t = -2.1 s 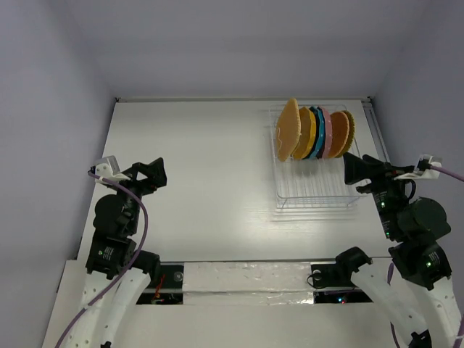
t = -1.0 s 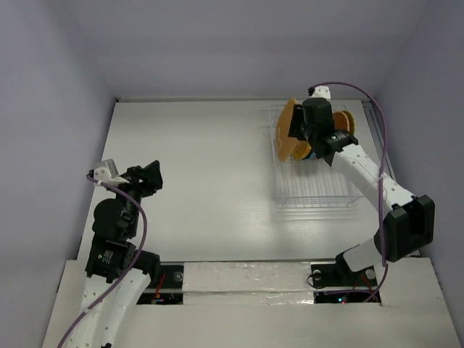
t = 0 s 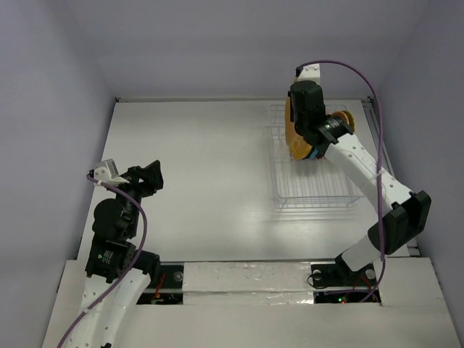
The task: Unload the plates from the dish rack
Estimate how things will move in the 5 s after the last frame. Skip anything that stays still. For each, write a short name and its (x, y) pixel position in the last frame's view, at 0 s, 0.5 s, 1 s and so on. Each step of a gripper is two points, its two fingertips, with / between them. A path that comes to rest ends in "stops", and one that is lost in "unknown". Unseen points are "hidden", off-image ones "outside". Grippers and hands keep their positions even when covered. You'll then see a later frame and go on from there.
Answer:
square orange woven plate: (292, 112) (214, 118) (173, 158) (179, 165) stops
yellow polka-dot plate: (302, 133) (302, 133) (302, 133) (302, 133) (302, 133) (302, 133) (302, 133) (304, 128) (306, 118) (288, 128) (251, 170)
right gripper: (291, 112)/(296, 114) (227, 113)/(230, 119) (183, 147)/(189, 151) (189, 158)/(205, 163) (285, 123)/(293, 127) (299, 130)/(309, 133) (299, 129)/(307, 132) (301, 125)/(307, 127) (309, 121)/(313, 123) (299, 134)/(302, 137) (262, 165)/(266, 167)

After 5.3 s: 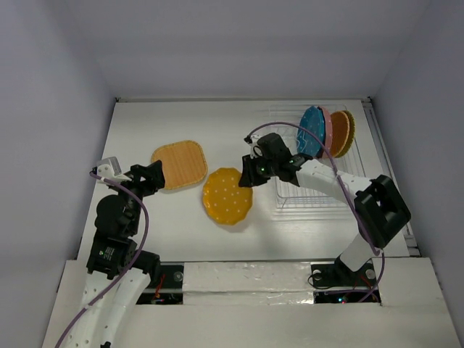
blue polka-dot plate: (311, 133) (311, 133) (311, 133) (311, 133) (311, 133) (310, 132) (310, 131) (312, 117) (244, 175) (229, 194) (229, 197)
right gripper: (239, 184)/(244, 185) (246, 189)/(253, 189) (251, 175)/(257, 178) (310, 135)/(319, 139) (307, 139)/(317, 142) (308, 139)/(316, 142) (308, 139)/(314, 141) (315, 134)/(319, 137) (258, 179)/(264, 182) (245, 196)/(250, 198) (239, 202)/(253, 202)

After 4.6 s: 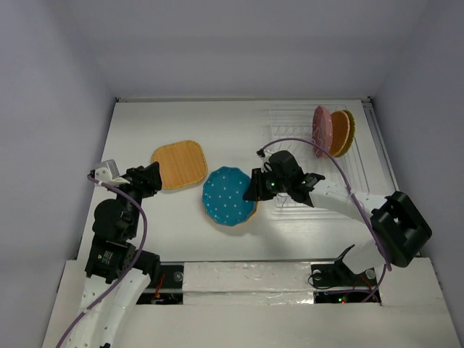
pink polka-dot plate: (323, 132) (323, 132) (323, 132) (323, 132) (323, 132) (323, 132) (324, 131) (323, 118) (248, 159) (232, 183) (228, 193)
right gripper: (244, 198)/(249, 199) (239, 203)/(253, 202) (239, 208)/(252, 204) (245, 187)/(253, 187) (293, 143)/(302, 147) (309, 133)/(320, 136) (315, 133)/(321, 134) (318, 127)/(324, 129) (260, 162)/(265, 166) (245, 183)/(251, 186) (239, 200)/(251, 200)

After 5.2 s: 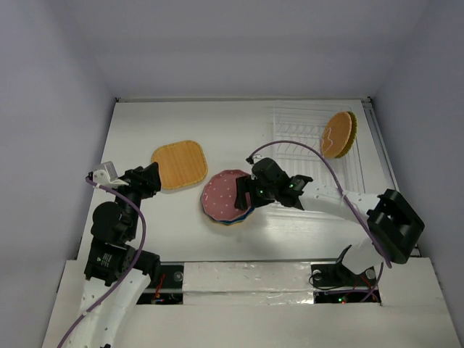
round orange woven plate: (336, 135) (336, 135) (336, 135) (336, 135) (336, 134) (334, 128) (301, 118) (195, 136) (177, 161) (172, 167) (173, 167)
right gripper: (237, 208)/(254, 206) (248, 200)/(261, 199) (296, 153)/(304, 161) (335, 130)/(344, 136) (335, 130)/(343, 135) (333, 125)/(338, 128) (303, 116)/(308, 119) (211, 128)/(217, 132) (190, 148)/(200, 151) (236, 135)/(245, 140) (312, 113)/(319, 120)

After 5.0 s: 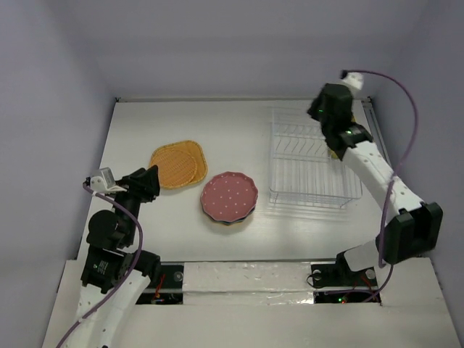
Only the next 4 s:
green-rimmed yellow woven plate: (341, 135) (342, 135) (346, 132) (339, 110) (266, 113) (185, 150) (178, 164) stops
left gripper: (157, 166)/(159, 192) (157, 168)/(159, 195) (158, 168)/(160, 196) (158, 168)/(160, 196) (160, 167)/(162, 194) (162, 165)/(164, 190) (160, 163)/(162, 188) (161, 162)/(164, 186) (154, 151)/(158, 179)
right gripper: (308, 112)/(315, 118) (345, 130)/(353, 136) (344, 130)/(349, 133) (339, 115)/(343, 118) (274, 119)/(279, 123) (196, 146)/(206, 149) (195, 148)/(211, 156) (227, 133)/(236, 146) (340, 149)/(344, 182)

